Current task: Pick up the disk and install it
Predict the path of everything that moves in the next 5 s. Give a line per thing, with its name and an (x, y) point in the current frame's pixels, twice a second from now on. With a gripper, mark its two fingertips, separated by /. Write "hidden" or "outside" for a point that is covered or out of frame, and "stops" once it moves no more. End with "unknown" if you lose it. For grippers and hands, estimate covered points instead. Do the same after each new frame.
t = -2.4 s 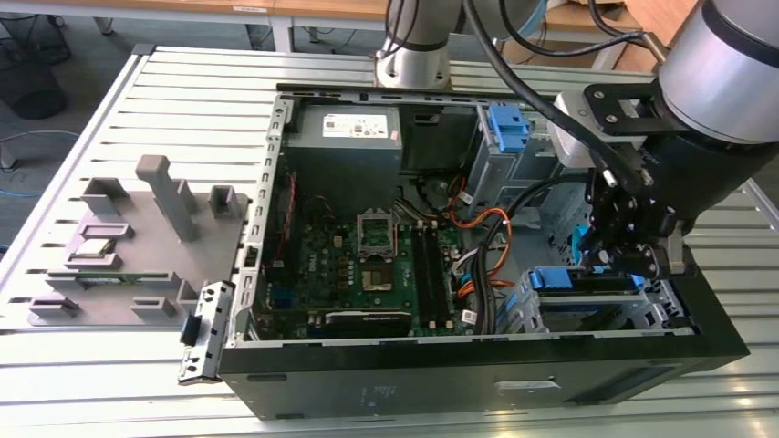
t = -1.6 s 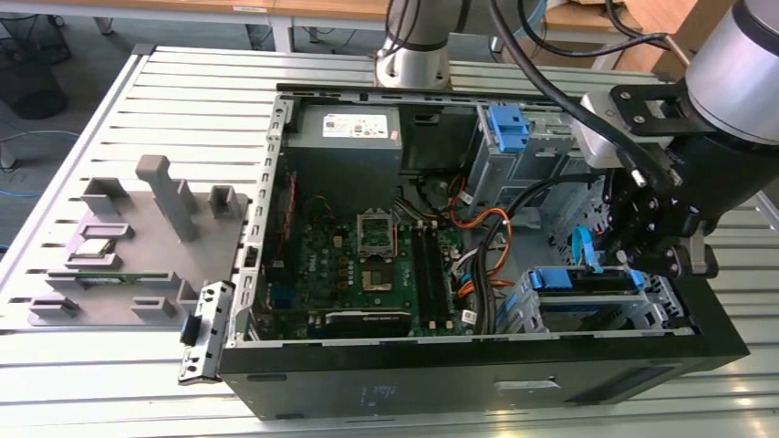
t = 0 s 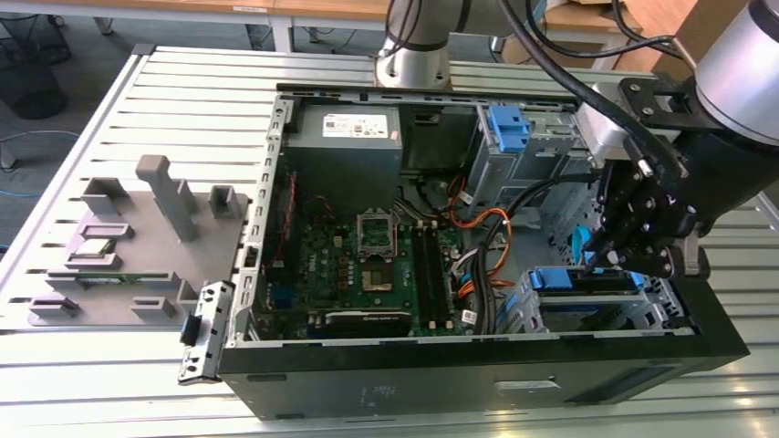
gripper: (601, 250)/(605, 263) (605, 249)/(609, 262) (611, 242)/(615, 255) (611, 241)/(616, 254) (613, 239)/(618, 253) (613, 239)/(618, 252) (620, 238)/(625, 251) (632, 235)/(637, 248) (636, 230)/(642, 243) (642, 226)/(647, 238) (648, 224)/(654, 236)

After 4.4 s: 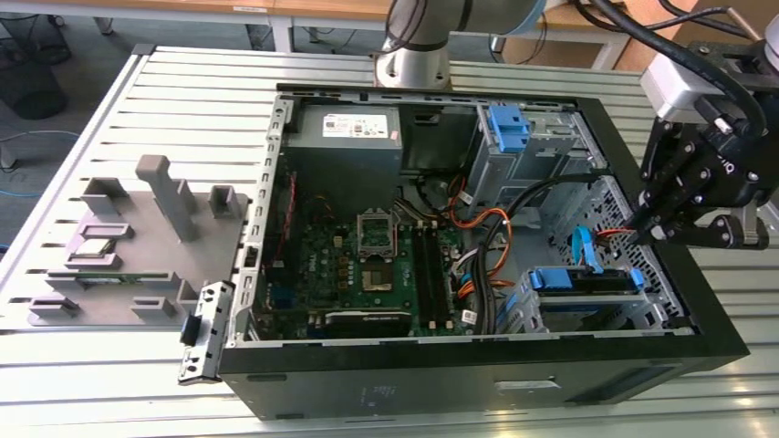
gripper: (641, 226)/(646, 239) (647, 224)/(652, 237) (653, 222)/(658, 234) (654, 219)/(659, 231) (651, 216)/(656, 228) (648, 218)/(653, 229) (646, 223)/(651, 235) (644, 227)/(650, 239) (643, 229)/(648, 241) stops

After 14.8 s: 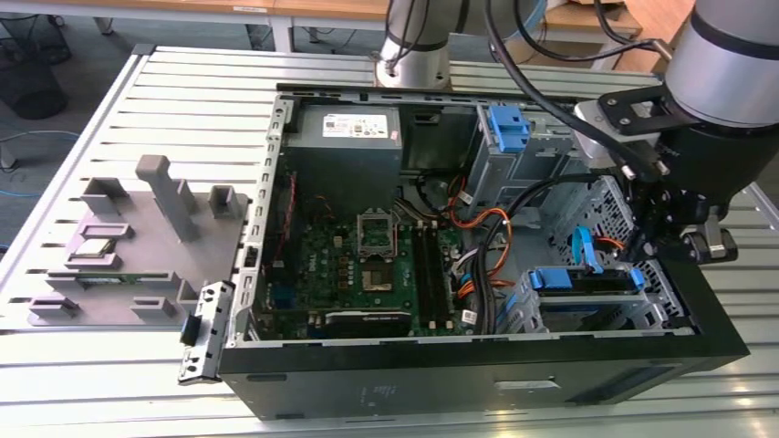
gripper: (643, 249)/(646, 255) (639, 249)/(642, 255) (635, 251)/(638, 257) (632, 251)/(635, 257) (633, 254)/(636, 260) (627, 259)/(630, 266) (624, 261)/(627, 267) stops

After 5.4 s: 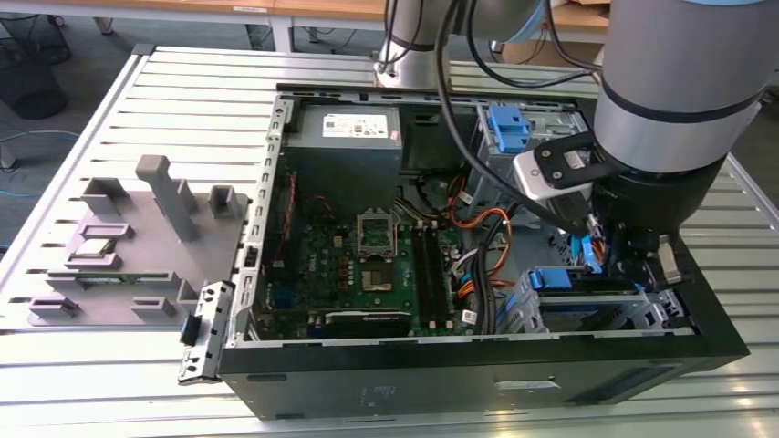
gripper: (619, 264)/(622, 270) (617, 264)/(620, 270) (617, 264)/(620, 270) (616, 266)/(619, 273) (614, 267)/(618, 273) (614, 267)/(617, 274) (615, 262)/(621, 274) (624, 252)/(631, 265) (635, 240)/(642, 253) (635, 240)/(642, 253) (622, 243)/(629, 256)

